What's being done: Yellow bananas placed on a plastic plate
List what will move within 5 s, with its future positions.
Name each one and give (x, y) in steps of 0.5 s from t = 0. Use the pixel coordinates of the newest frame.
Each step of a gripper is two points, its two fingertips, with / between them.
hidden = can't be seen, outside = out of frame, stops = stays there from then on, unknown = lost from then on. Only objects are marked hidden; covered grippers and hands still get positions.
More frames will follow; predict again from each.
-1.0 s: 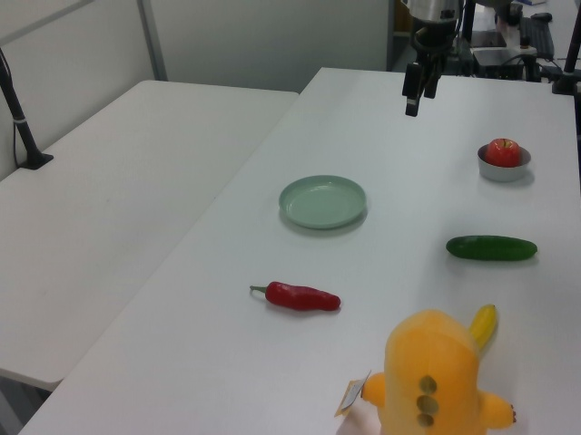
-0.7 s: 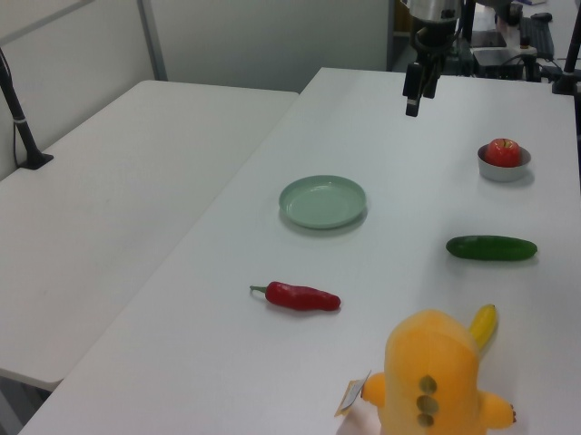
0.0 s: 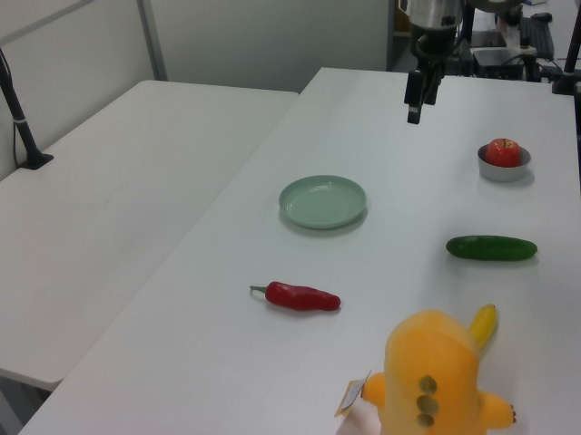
yellow banana: (461, 344) (461, 344) (461, 344) (461, 344) (461, 344) (461, 344) (461, 344) (461, 344) (461, 344) (461, 344) (445, 324)
gripper: (428, 105)/(413, 122) (435, 121)/(422, 141) (458, 134)/(448, 156) (464, 150)/(458, 175) (469, 173)/(472, 200) (475, 204)/(503, 234) (488, 253)/(527, 283) (467, 283)/(504, 315) (465, 297)/(502, 330) (453, 306)/(488, 338) (461, 326)/(474, 337)

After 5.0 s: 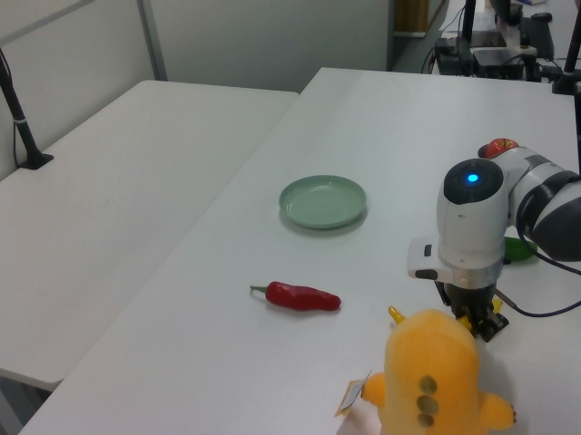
yellow banana: (446, 325) (436, 315) (380, 242) (342, 196) (330, 184) (327, 198) (327, 204) stops
gripper: (461, 325)/(474, 338) (452, 318)/(463, 330) (392, 250)/(398, 262) (348, 203)/(348, 213) (336, 189)/(333, 198) (336, 180)/(331, 202) (337, 169)/(330, 197) (359, 135)/(349, 159) (403, 92)/(391, 112) (428, 93)/(415, 114) (431, 76)/(415, 95)

